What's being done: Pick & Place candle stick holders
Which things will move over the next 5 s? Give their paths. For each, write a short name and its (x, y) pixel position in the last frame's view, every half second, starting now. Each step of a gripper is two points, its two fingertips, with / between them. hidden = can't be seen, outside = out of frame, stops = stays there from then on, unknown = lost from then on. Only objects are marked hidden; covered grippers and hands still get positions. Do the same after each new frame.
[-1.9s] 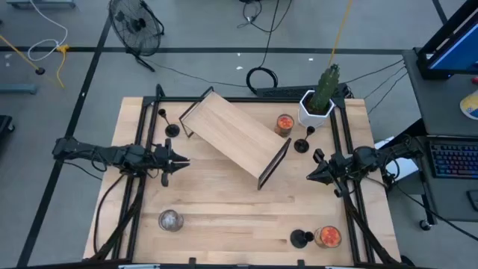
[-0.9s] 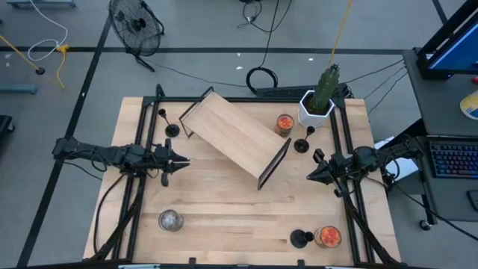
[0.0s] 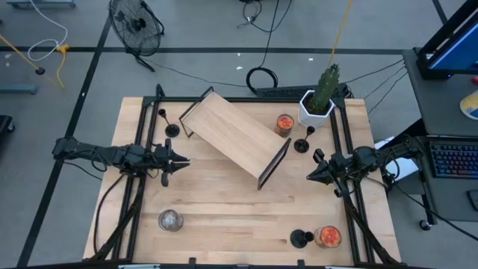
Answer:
robot's left gripper: (190, 161)/(190, 164) (190, 161)/(190, 164) (190, 161)/(190, 164) (186, 143)/(186, 146) (166, 118)/(166, 120) (165, 103)/(167, 105) (162, 102)/(166, 103) (152, 106)/(156, 106) (154, 103)/(158, 105) (157, 108)/(160, 110) (155, 111)/(159, 112)

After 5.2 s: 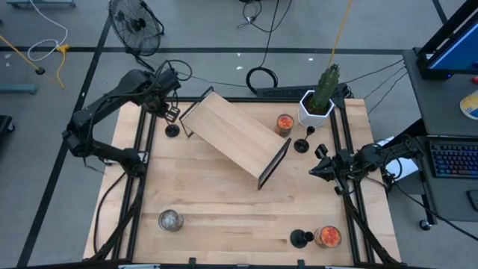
thin black candlestick holder: (169, 123) (169, 123) (169, 123) (169, 123) (169, 123) (169, 123) (169, 123) (169, 123) (167, 122) (159, 116) (152, 111)

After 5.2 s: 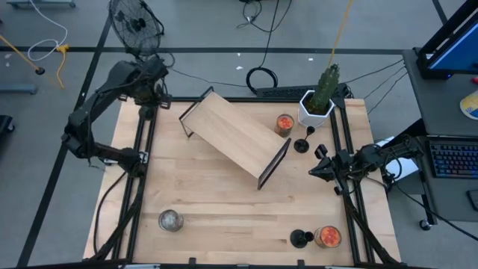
thin black candlestick holder: (149, 108) (157, 80) (187, 70) (198, 85) (207, 97) (209, 98) (210, 97) (208, 97) stops
robot's left gripper: (150, 104)/(150, 105) (153, 77)/(154, 77) (172, 68)/(172, 68) (195, 82)/(195, 82) (196, 88)/(196, 88) (200, 88)/(200, 88) (200, 87)/(201, 87) (200, 85)/(201, 84) (199, 80)/(202, 80) stops

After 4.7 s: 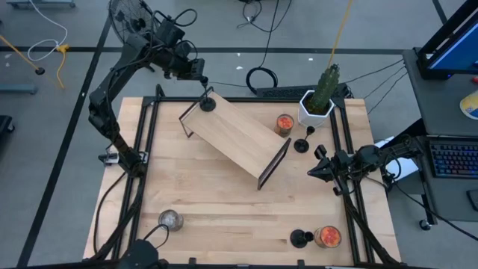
robot's left gripper: (199, 79)/(203, 79) (198, 78)/(202, 78) (186, 75)/(189, 75) (171, 79)/(174, 81) (187, 94)/(189, 97) (189, 117)/(191, 119) (178, 118)/(180, 120) (178, 118)/(179, 121) (175, 115)/(176, 118) (179, 117)/(179, 120) (181, 119)/(181, 122)
robot's right gripper: (308, 174)/(308, 174) (308, 174)/(308, 174) (308, 174)/(308, 174) (312, 172)/(312, 171) (314, 170)/(314, 170) (317, 168)/(317, 168) (318, 161)/(318, 161) (315, 150)/(315, 150) (313, 142)/(313, 141) (306, 134)/(306, 134) (304, 131)/(304, 131)

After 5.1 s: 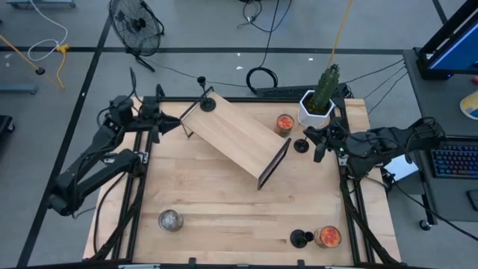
robot's left gripper: (181, 120)/(181, 123) (177, 127)/(178, 131) (178, 129)/(179, 132) (177, 132)/(178, 136) (173, 133)/(174, 137) stops
robot's right gripper: (304, 130)/(304, 130) (307, 124)/(307, 124) (308, 127)/(308, 127) (308, 128)/(308, 128) (309, 129)/(309, 129) (311, 130)/(316, 129) (310, 128)/(317, 127) (310, 127)/(317, 127) (308, 128)/(316, 128) (309, 129)/(311, 128) (310, 130)/(310, 130)

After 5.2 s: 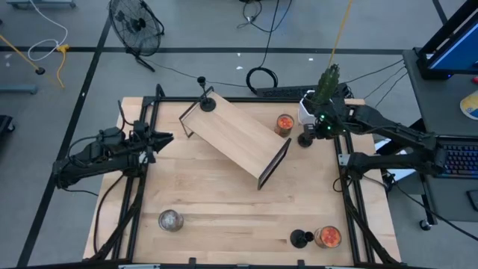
thin black candlestick holder: (308, 135) (314, 133) (319, 131) (286, 126) (252, 124) (236, 130) (233, 136) (232, 140) (232, 143) (232, 146) (232, 149)
robot's left gripper: (173, 134)/(174, 138) (173, 132)/(173, 135) (172, 131)/(173, 134) (172, 131)/(173, 134) (180, 131)/(180, 134) (192, 122)/(192, 127) (218, 128)/(218, 133) (239, 130)/(240, 136) (247, 129)/(248, 140) (250, 141)/(250, 143) (251, 146)/(251, 147)
robot's right gripper: (314, 133)/(314, 133) (319, 136)/(319, 136) (329, 130)/(329, 130) (309, 111)/(309, 111) (266, 117)/(266, 117) (254, 121)/(254, 121) (250, 127)/(250, 127) (250, 130)/(250, 130) (250, 133)/(250, 133) (249, 136)/(249, 136) (249, 139)/(249, 139)

